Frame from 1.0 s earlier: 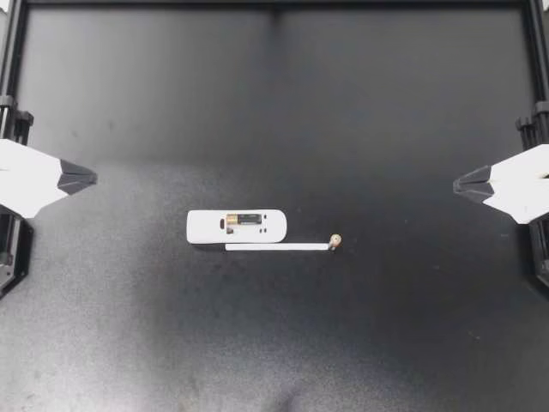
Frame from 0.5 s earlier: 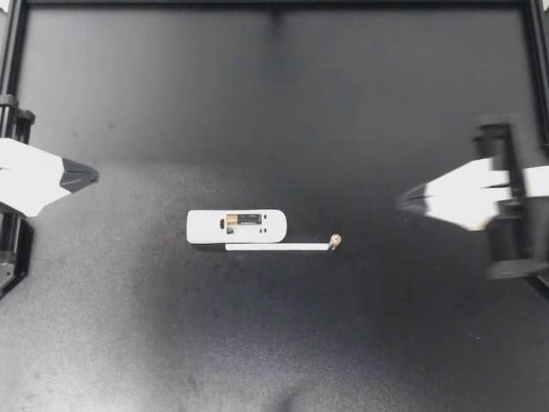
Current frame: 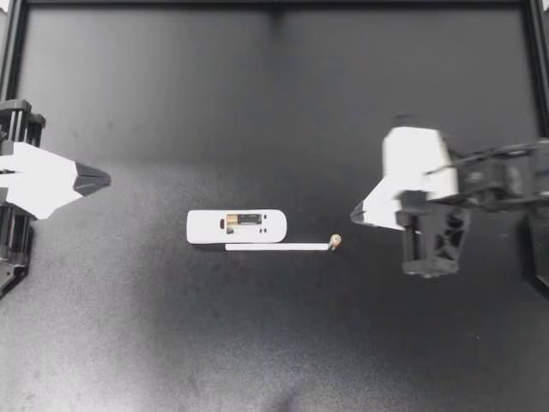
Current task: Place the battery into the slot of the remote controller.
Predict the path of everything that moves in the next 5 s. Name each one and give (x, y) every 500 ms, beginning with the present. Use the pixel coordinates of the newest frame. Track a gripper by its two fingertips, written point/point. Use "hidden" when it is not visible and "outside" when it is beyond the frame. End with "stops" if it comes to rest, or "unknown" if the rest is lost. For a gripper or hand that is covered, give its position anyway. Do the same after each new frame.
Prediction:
black and copper battery: (335, 243) (335, 243) (335, 243) (335, 243) (335, 243) (314, 230) (294, 218) (274, 209) (260, 218) (255, 223) (250, 228)
robot's left gripper: (89, 175)/(89, 175) (91, 178)/(91, 178) (93, 181)/(93, 181) (93, 181)/(93, 181) (93, 182)/(93, 182) (95, 183)/(95, 183) (168, 197)/(168, 197) (188, 213)/(188, 213) (197, 220)/(197, 220) stops
robot's right gripper: (363, 216)/(363, 216) (357, 239)/(358, 208) (345, 252)/(346, 209) (341, 258)/(342, 215) (340, 252)/(341, 226) (341, 249)/(341, 236) (313, 227)/(313, 214) (286, 213)/(287, 201) (272, 220)/(273, 208) (268, 227)/(269, 215) (262, 231)/(263, 219)

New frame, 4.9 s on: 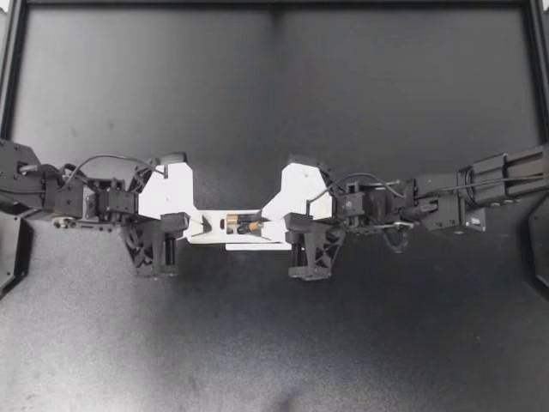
robot's left gripper: (200, 221)/(200, 221) (200, 221)/(200, 221) (200, 221)/(200, 221) (198, 221)/(198, 221) (197, 221)/(197, 221) (197, 221)/(197, 221) (197, 221)/(197, 221) (203, 220)/(203, 220) (236, 215)/(236, 215) (248, 216)/(248, 216) (242, 199)/(242, 199)
robot's right gripper: (263, 231)/(264, 219) (265, 234)/(266, 220) (260, 243)/(266, 207) (278, 216)/(283, 214) (279, 225)/(280, 225) (273, 227)/(274, 227) (268, 228)/(269, 228) (280, 228)/(281, 227) (297, 219)/(298, 218) (302, 220)/(303, 219) (297, 201)/(297, 199)

